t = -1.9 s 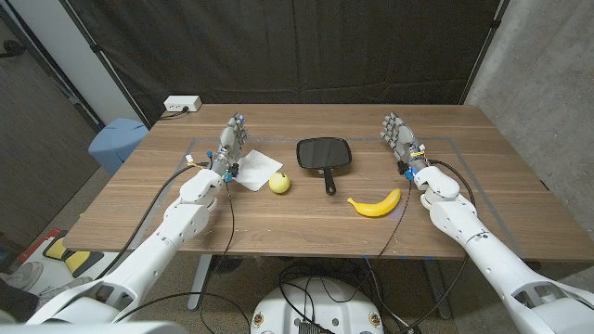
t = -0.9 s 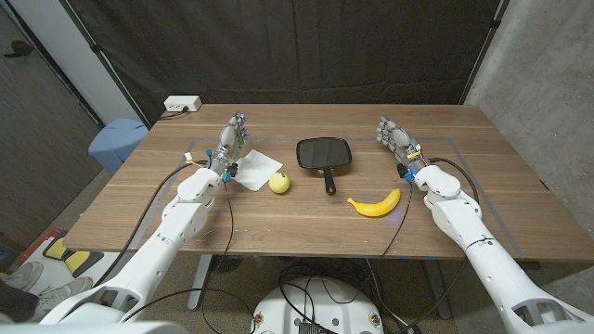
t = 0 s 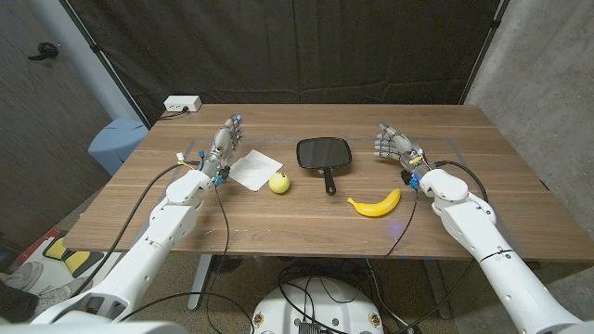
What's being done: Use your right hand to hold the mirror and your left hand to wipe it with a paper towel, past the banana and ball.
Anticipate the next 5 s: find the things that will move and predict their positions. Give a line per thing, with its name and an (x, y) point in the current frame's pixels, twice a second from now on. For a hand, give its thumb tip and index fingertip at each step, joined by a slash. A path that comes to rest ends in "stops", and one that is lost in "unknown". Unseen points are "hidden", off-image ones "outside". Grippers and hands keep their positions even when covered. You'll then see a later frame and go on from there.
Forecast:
right robot hand: (381, 124)/(377, 136) (378, 131)/(375, 143) (375, 138)/(373, 151) (372, 144)/(370, 158) (371, 152)/(367, 167) (366, 158)/(361, 174) (358, 164)/(354, 181) (350, 167)/(346, 184) (340, 169)/(340, 182) (330, 170)/(333, 183) (322, 172)/(323, 190)

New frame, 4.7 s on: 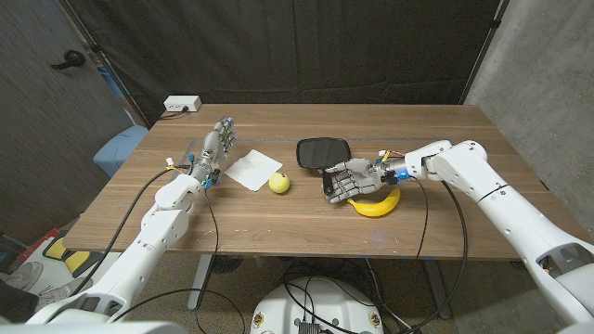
black hand mirror: (324, 157) (323, 158) (323, 158) (323, 158) (321, 154) (320, 151) (316, 149) (320, 143) (323, 140) (326, 137) (328, 135)
left robot hand: (225, 118)/(230, 120) (224, 118)/(229, 120) (224, 118)/(229, 120) (224, 118)/(229, 120) (227, 117)/(231, 119) (231, 117)/(236, 118) (236, 120)/(242, 118) (238, 129)/(244, 123) (238, 139)/(245, 128) (239, 150)/(246, 133) (241, 156)/(247, 137)
right robot hand: (326, 170)/(329, 188) (320, 174)/(318, 192) (315, 177)/(313, 194) (314, 179)/(310, 190) (318, 174)/(311, 182) (318, 169)/(313, 170) (320, 164)/(316, 163) (326, 159)/(323, 164) (328, 157)/(328, 163) (331, 155)/(332, 163) (332, 154)/(335, 162)

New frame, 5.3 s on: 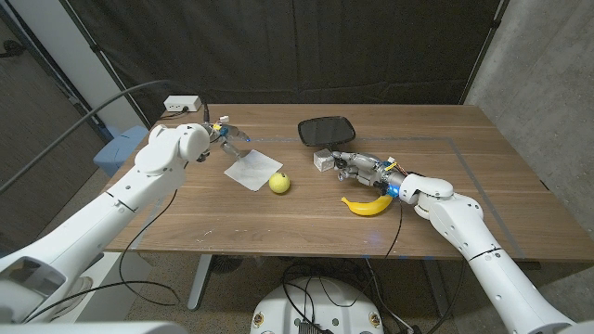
black hand mirror: (328, 135) (328, 135) (328, 135) (328, 135) (328, 135) (328, 135) (328, 133) (329, 130) (325, 128) (319, 127) (314, 125)
white paper towel: (253, 170) (253, 170) (253, 170) (254, 170) (254, 169) (254, 164) (256, 153) (259, 134) (265, 121) (274, 113) (284, 114)
left robot hand: (242, 157)/(249, 139) (245, 166)/(254, 146) (250, 173)/(260, 153) (253, 175)/(263, 158) (254, 172)/(263, 160) (253, 167)/(261, 159) (254, 157)/(262, 149) (256, 140)/(264, 128) (262, 127)/(268, 114) (272, 117)/(278, 106) (281, 114)/(288, 104)
right robot hand: (332, 154)/(335, 162) (331, 152)/(335, 161) (331, 152)/(335, 161) (331, 152)/(335, 161) (332, 152)/(335, 161) (332, 152)/(335, 161) (332, 152)/(335, 161) (332, 150)/(335, 159) (330, 151)/(332, 159) (325, 152)/(327, 159) (319, 151)/(319, 158)

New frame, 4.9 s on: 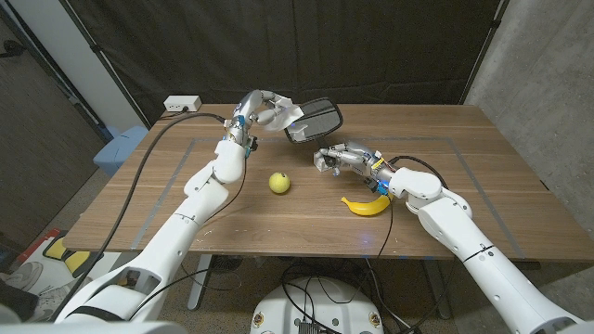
white paper towel: (283, 114) (288, 115) (292, 117) (294, 120) (297, 122) (303, 127) (308, 129) (316, 126) (317, 126) (306, 124) (299, 121)
left robot hand: (279, 114)/(287, 104) (285, 114)/(292, 104) (287, 116)/(295, 106) (289, 118)/(297, 109) (292, 120)/(300, 111) (297, 125)/(304, 117) (302, 130)/(310, 121) (311, 132)/(319, 121) (311, 132)/(320, 121) (302, 130)/(310, 119) (296, 126)/(303, 114)
right robot hand: (320, 151)/(321, 160) (316, 149)/(313, 155) (313, 148)/(311, 154) (311, 148)/(309, 154) (311, 147)/(309, 153) (312, 146)/(311, 152) (313, 143)/(313, 150) stops

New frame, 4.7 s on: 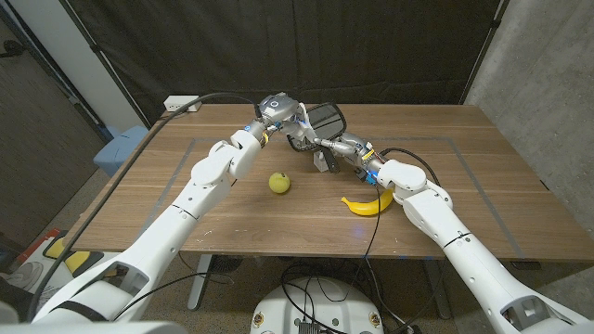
black hand mirror: (317, 131) (317, 130) (319, 131) (319, 131) (319, 129) (319, 125) (321, 127) (323, 129) (323, 134) (324, 139) (324, 144)
white paper towel: (300, 122) (299, 119) (306, 121) (309, 122) (308, 122) (303, 115) (291, 110) (279, 106) (273, 117) (268, 132) (264, 148)
left robot hand: (296, 128)/(303, 116) (295, 125)/(303, 113) (302, 127)/(310, 116) (305, 129)/(313, 118) (304, 130)/(312, 117) (297, 124)/(305, 110) (286, 119)/(293, 104) (274, 113)/(281, 99) (270, 121)/(276, 107) (267, 131)/(273, 119) (265, 142)/(270, 131)
right robot hand: (315, 140)/(316, 148) (315, 139)/(316, 148) (316, 140)/(318, 148) (316, 140)/(318, 148) (315, 139)/(318, 147) (314, 137)/(318, 147) (317, 139)/(322, 147) (320, 140)/(326, 148) (322, 143)/(327, 152) (322, 147)/(328, 156) (323, 151)/(329, 161)

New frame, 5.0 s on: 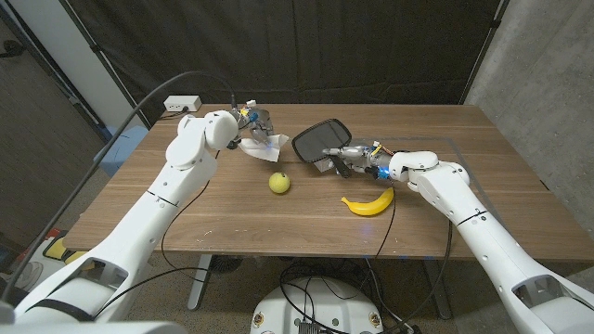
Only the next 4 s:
black hand mirror: (324, 144) (325, 146) (328, 149) (331, 151) (332, 152) stops
white paper towel: (264, 148) (260, 158) stops
left robot hand: (265, 142)/(270, 131) (266, 150)/(269, 135) (271, 149)/(270, 132) (275, 147)/(271, 128) (277, 143)/(273, 126) (278, 140)/(275, 125) (278, 140)/(277, 124) (277, 140)/(276, 124) (272, 138)/(272, 122)
right robot hand: (323, 151)/(329, 161) (323, 153)/(329, 163) (326, 154)/(332, 165) (330, 156)/(333, 168) (334, 153)/(332, 170) (342, 146)/(334, 169) (355, 138)/(338, 164) (365, 137)/(350, 161) (380, 133)/(363, 156)

